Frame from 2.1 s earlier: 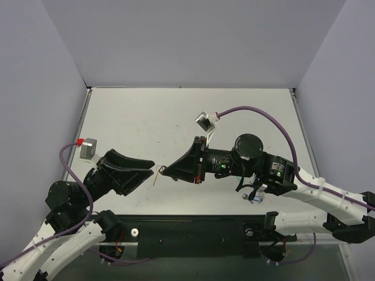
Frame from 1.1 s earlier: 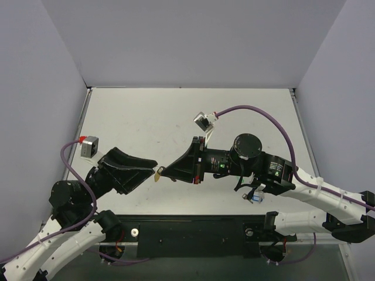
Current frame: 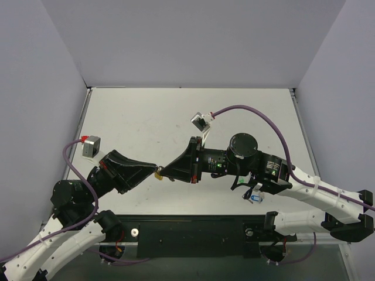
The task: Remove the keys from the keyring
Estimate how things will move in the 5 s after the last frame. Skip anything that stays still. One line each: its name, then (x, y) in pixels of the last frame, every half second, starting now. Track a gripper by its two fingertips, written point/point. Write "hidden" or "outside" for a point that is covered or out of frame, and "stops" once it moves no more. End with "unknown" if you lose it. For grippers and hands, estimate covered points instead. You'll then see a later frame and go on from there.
robot's left gripper: (156, 165)/(156, 165) (157, 167)/(157, 167) (160, 171)/(160, 171) (162, 173)/(162, 173) (158, 163)/(161, 174) (154, 161)/(154, 170) (155, 160)/(152, 166) (155, 161)/(153, 166) (157, 161)/(156, 164) stops

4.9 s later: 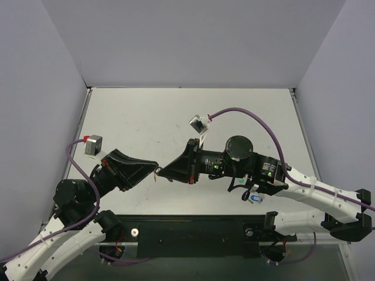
yellow key tag: (155, 176) (156, 177) (158, 180) (159, 183) (159, 176) stops
robot's left gripper: (157, 163)/(156, 163) (156, 165)/(156, 165) (163, 169)/(163, 169) (161, 166)/(161, 176) (155, 162)/(153, 169) (154, 161)/(152, 166) (155, 163)/(154, 165) stops

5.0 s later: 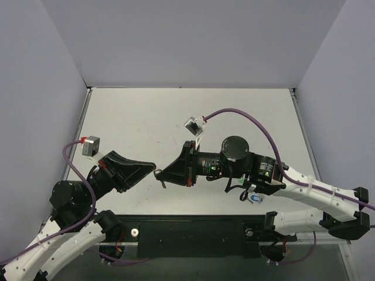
yellow key tag: (156, 174) (158, 175) (160, 178) (159, 180) (159, 183) (160, 185) (162, 187) (160, 188) (150, 181) (144, 176) (140, 173)
silver key: (161, 178) (162, 180) (165, 183) (164, 184) (165, 187) (167, 186) hidden (163, 176) (185, 177) (203, 175) hidden
thin wire keyring: (156, 169) (157, 171) (159, 174) (158, 177) (159, 179) (160, 180) hidden (159, 182) (149, 177) hidden hidden
robot's left gripper: (154, 164)/(154, 164) (156, 166)/(156, 166) (157, 171)/(157, 171) (156, 175)/(156, 175) (158, 177)/(158, 177) (160, 179)/(160, 179) (160, 180)/(160, 180) (159, 180)/(159, 180) (149, 175)/(149, 175) (141, 168)/(141, 168) (137, 167)/(137, 167)
robot's right gripper: (157, 177)/(157, 176) (158, 179)/(159, 178) (160, 181)/(161, 180) (160, 183)/(161, 182) (160, 185)/(162, 184) (162, 186)/(164, 184) (162, 183)/(164, 182) (158, 177)/(159, 176) (181, 173)/(183, 172) (207, 172)/(209, 171) (202, 167)/(204, 166)

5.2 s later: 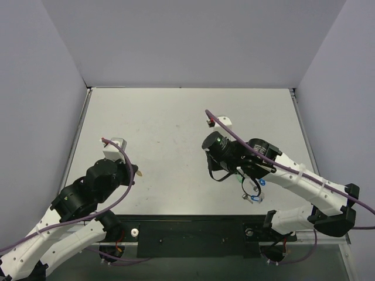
yellow key tag: (138, 173) (137, 172) (137, 172) (137, 171) (137, 171) (141, 173) (148, 177) (153, 177) (156, 176) (155, 175) (163, 175)
silver key: hidden (237, 152) (249, 164) (251, 170) (251, 174) (251, 174) hidden (251, 174) stops
thin wire keyring: hidden hidden hidden hidden hidden hidden (146, 172) (150, 171) (153, 171) stops
robot's left gripper: (136, 166)/(136, 166) (134, 166)/(134, 166) (134, 166)/(134, 166) (134, 164)/(134, 164) (135, 164)/(135, 164) (138, 167)/(138, 167) (143, 169)/(143, 169) (147, 169)/(147, 169) stops
robot's right gripper: (209, 160)/(211, 160) (236, 149)/(238, 149) (250, 164)/(252, 164) (246, 160)/(258, 165) (228, 154)/(241, 160) (202, 168)/(212, 168) (181, 179)/(190, 174) (162, 178)/(170, 171) (154, 177)/(161, 171) (153, 176)/(157, 172) (157, 175)/(158, 173)

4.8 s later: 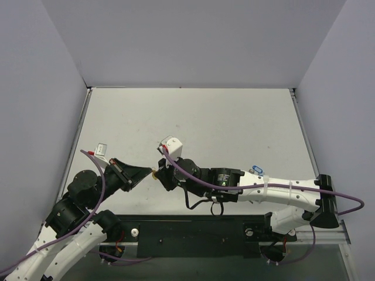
yellow key tag: (155, 175) (179, 176) (202, 176) (221, 174) (242, 166) (260, 167) (269, 188) (271, 194) stops
robot's left gripper: (150, 169)/(150, 169) (139, 172)/(147, 167) (125, 169)/(141, 167) (122, 163)/(139, 163) stops
robot's right gripper: (155, 174)/(157, 173) (172, 176)/(174, 175) (205, 178)/(207, 178) (226, 171)/(228, 171) (243, 163)/(245, 163) (264, 162)/(265, 162) (257, 161)/(277, 170) (251, 161)/(269, 170) (247, 156)/(265, 164) (253, 153)/(274, 164) (266, 150)/(287, 163)

